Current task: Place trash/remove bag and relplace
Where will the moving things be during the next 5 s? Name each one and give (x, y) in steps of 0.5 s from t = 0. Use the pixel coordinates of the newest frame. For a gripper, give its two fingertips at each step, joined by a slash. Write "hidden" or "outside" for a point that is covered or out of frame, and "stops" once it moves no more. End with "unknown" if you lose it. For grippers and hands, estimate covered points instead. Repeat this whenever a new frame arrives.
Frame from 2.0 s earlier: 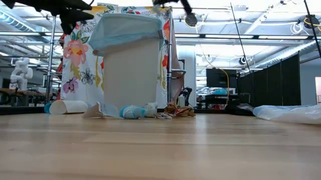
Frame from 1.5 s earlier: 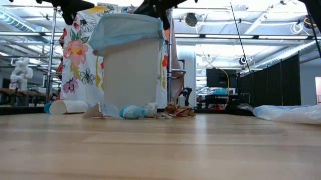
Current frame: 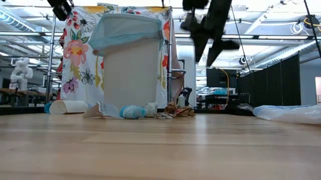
crumpled brown paper: (179, 110) (179, 110) (189, 72) (200, 34) hidden hidden hidden hidden hidden hidden hidden
robot's left gripper: outside outside (85, 1)/outside (85, 0)/outside (86, 1)/outside (86, 4)/outside (84, 9)/outside (69, 6)/outside (65, 7)/outside (99, 14)/(101, 7) outside
robot's right gripper: (197, 64)/(207, 68) (182, 98)/(191, 104) (186, 114)/(186, 114) (207, 49)/(207, 49) outside (138, 22)/(139, 23) (135, 15)/(141, 22) (160, 3)/(167, 11) (192, 11)/(199, 16) (199, 23)/(205, 26) (199, 23)/(205, 26)

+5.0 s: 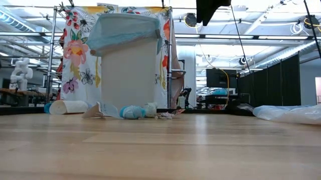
folded paper receipt: (103, 111) (103, 111) (103, 111) (103, 111) (103, 111) (103, 111) (103, 111) (103, 111) (103, 111) (103, 111) (116, 94)
robot's left gripper: outside (84, 18)/(92, 11) (82, 55)/(91, 53) (77, 82)/(75, 89) (85, 110)/(84, 118) (82, 103)/(89, 106) (80, 97)/(81, 91) (84, 99)/(85, 95) (92, 101)/(91, 99) (96, 109)/(96, 112) (104, 114)/(104, 114)
robot's right gripper: (199, 23)/(205, 26) (200, 23)/(204, 26) (200, 23)/(204, 26) (200, 21)/(204, 24) (201, 15)/(205, 19) (204, 5)/(210, 11) outside outside outside outside outside/(193, 5)

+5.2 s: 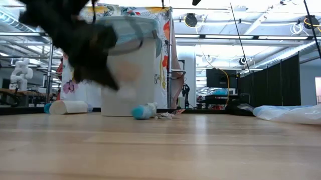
folded paper receipt: (125, 83) hidden (128, 3) hidden hidden hidden hidden hidden hidden hidden hidden
rolled blue plastic wad: (142, 112) (142, 112) (142, 112) (142, 112) (142, 112) (138, 112) (133, 112) (132, 112) (132, 111) (132, 112) (139, 104)
robot's left gripper: (118, 92)/(118, 92) outside outside (125, 20)/(126, 19) (123, 28)/(125, 26) (108, 6)/(108, 2) outside outside outside outside outside
robot's right gripper: outside/(194, 5) outside/(203, 3) outside outside (173, 20)/(185, 27) (138, 85)/(152, 88) (134, 120)/(144, 120) (144, 75)/(144, 75) (123, 93)/(126, 94) (120, 94)/(136, 97) (127, 119)/(131, 120)

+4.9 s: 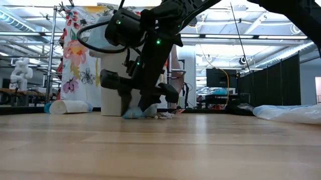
rolled blue plastic wad: (133, 112) (161, 72) (170, 22) hidden hidden hidden hidden hidden hidden hidden hidden
white plastic wad with blue tape: (150, 110) (150, 110) (150, 110) (150, 110) (150, 110) (150, 110) (150, 110) (150, 110) (149, 110) (142, 109) (136, 110)
robot's left gripper: outside outside (109, 4)/outside (104, 12)/(102, 6) (101, 6)/(100, 0) (99, 3)/outside (98, 3)/outside (98, 2)/outside outside stops
robot's right gripper: (122, 119)/(135, 121) (150, 83)/(152, 83) (181, 24)/(182, 25) outside (126, 14)/(133, 20) (152, 4)/(160, 15) (193, 27)/(200, 32) (169, 76)/(178, 81) (149, 100)/(157, 103) (152, 109)/(152, 109) (146, 77)/(146, 78)

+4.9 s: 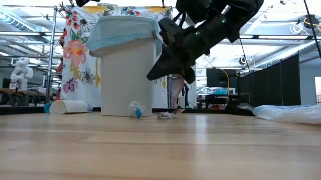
white plastic wad with blue tape: (136, 110) (136, 110) (145, 88) (153, 66) (160, 49) hidden hidden hidden hidden hidden hidden
robot's left gripper: outside outside (98, 4)/outside (98, 4)/outside (100, 3)/outside (108, 4)/(107, 0) (110, 6)/(108, 2) (109, 6)/(108, 2) stops
robot's right gripper: (148, 77)/(148, 78) (139, 85)/(145, 89) (127, 101)/(137, 105) (124, 110)/(125, 111) (172, 39)/(173, 39) outside (129, 14)/(136, 18) (155, 4)/(164, 12) (182, 47)/(195, 52) (170, 99)/(185, 106) (173, 108)/(186, 115)

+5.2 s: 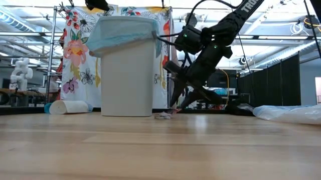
crumpled red and white wrapper: (167, 114) (165, 115) (165, 115) (162, 115) (157, 111) (164, 79) (171, 8) (144, 8) (129, 10) hidden hidden
robot's left gripper: (107, 8)/(106, 3) (107, 9)/(106, 3) (107, 9)/(106, 3) (107, 9)/(106, 3) (107, 7)/(107, 1) (108, 4)/outside (111, 11)/(111, 4) (115, 18)/(116, 12) (121, 18)/(122, 13) (119, 18)/(121, 14) (91, 11)/(93, 6)
robot's right gripper: (170, 107)/(177, 111) (178, 111)/(178, 111) (178, 110)/(185, 115) (170, 108)/(181, 117) (164, 119)/(164, 119) (181, 84)/(181, 84) (180, 11)/(180, 11) (147, 13)/(147, 13) (138, 16)/(140, 18) (158, 22)/(161, 25) (197, 50)/(200, 51)

